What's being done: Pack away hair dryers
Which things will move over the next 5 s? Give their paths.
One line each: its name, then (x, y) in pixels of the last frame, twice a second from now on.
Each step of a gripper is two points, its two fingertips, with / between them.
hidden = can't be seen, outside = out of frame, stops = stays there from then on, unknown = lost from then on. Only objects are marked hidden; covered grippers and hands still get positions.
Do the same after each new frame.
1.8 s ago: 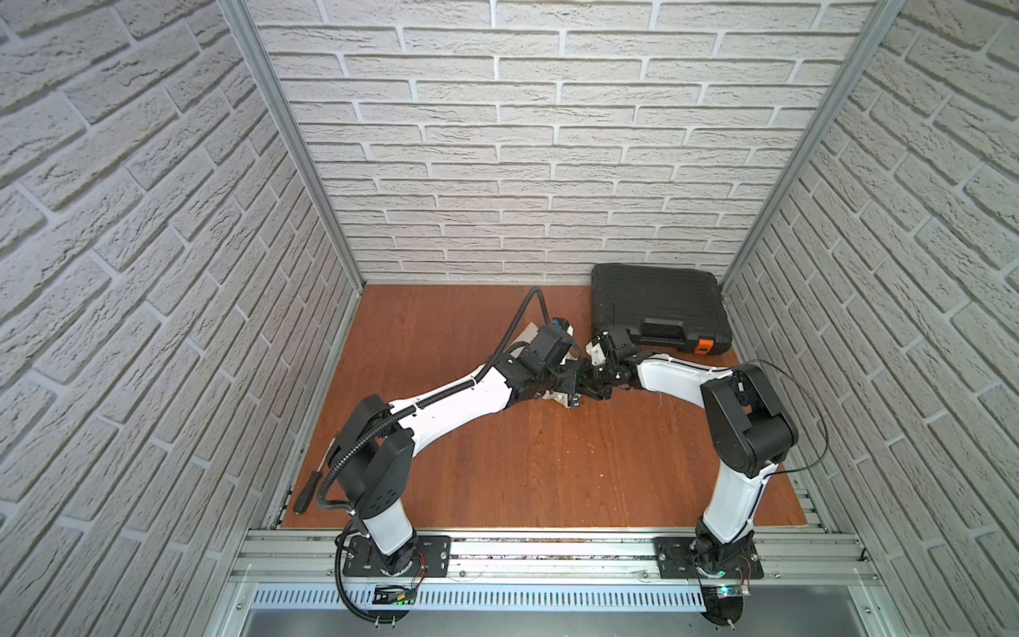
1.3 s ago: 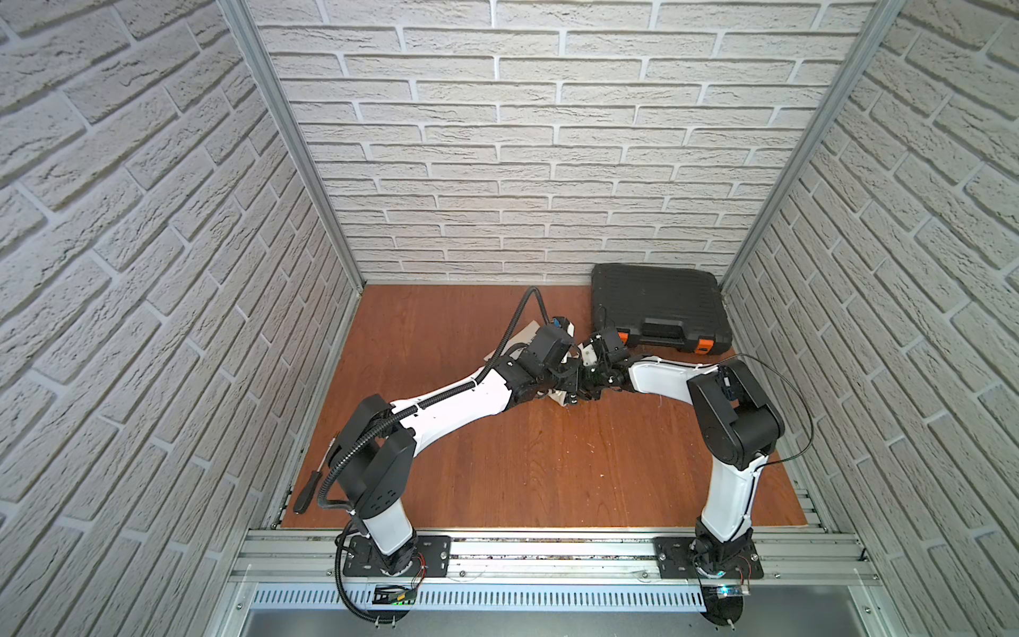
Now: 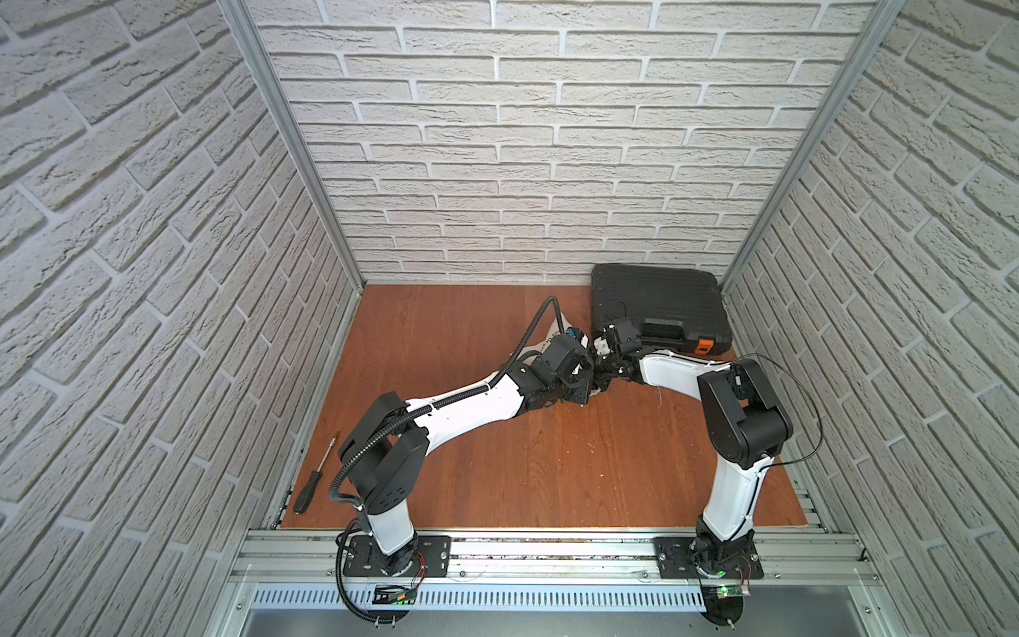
robot's left gripper: (587, 385)/(588, 385) (579, 374)/(580, 374) (562, 368)/(564, 368) (568, 367)/(569, 367) (548, 365)/(549, 365) (552, 372)/(553, 373) (557, 376)/(558, 377) (559, 378)/(560, 378) (561, 380)/(562, 380) (547, 381)/(584, 391) (527, 403)/(557, 416)
robot's right gripper: (566, 367)/(573, 376) (556, 365)/(565, 377) (551, 364)/(569, 384) (568, 373)/(587, 388) (581, 382)/(586, 385) (610, 368)/(624, 381) (600, 370)/(613, 384) (594, 364)/(605, 379) (596, 367)/(598, 370) stops

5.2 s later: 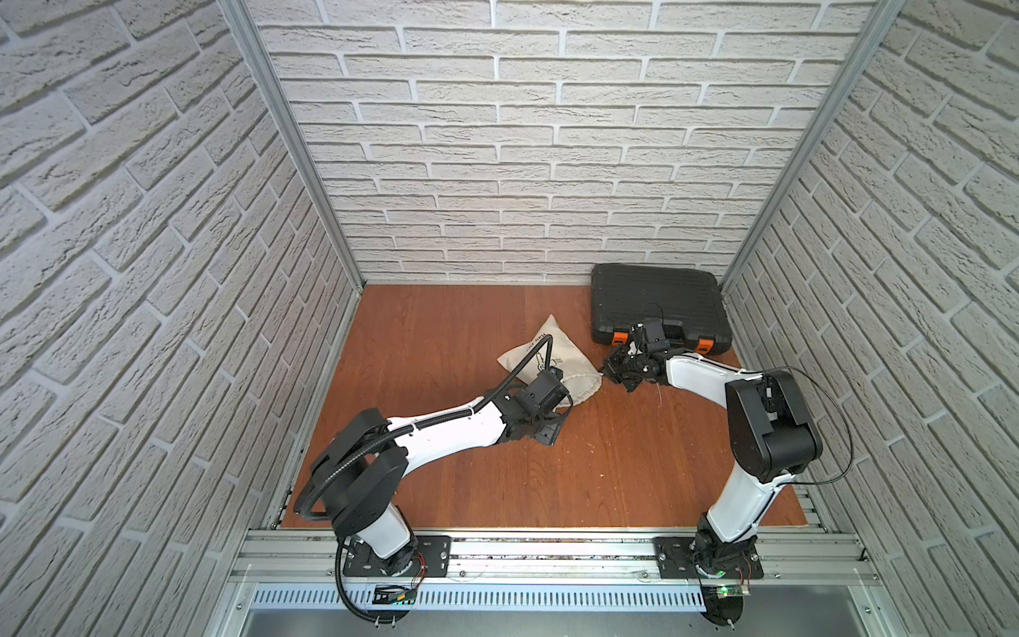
robot's left gripper: (532, 414)/(556, 426) (541, 411)/(558, 421) (546, 411)/(551, 415) (528, 412)/(529, 412) (461, 396)/(463, 396) (437, 402)/(438, 401) (450, 391)/(474, 382) (429, 385)/(470, 377) (410, 385)/(451, 378) (367, 392)/(408, 380) (376, 389)/(413, 380)
robot's right gripper: (601, 370)/(601, 371) (601, 370)/(601, 371) (600, 371)/(600, 372) (606, 375)/(606, 376) (634, 377)/(634, 378) (647, 399)/(647, 399) (625, 373)/(637, 386) (657, 368)/(686, 375) (661, 372)/(689, 376) (647, 373)/(683, 374) (646, 372)/(683, 373)

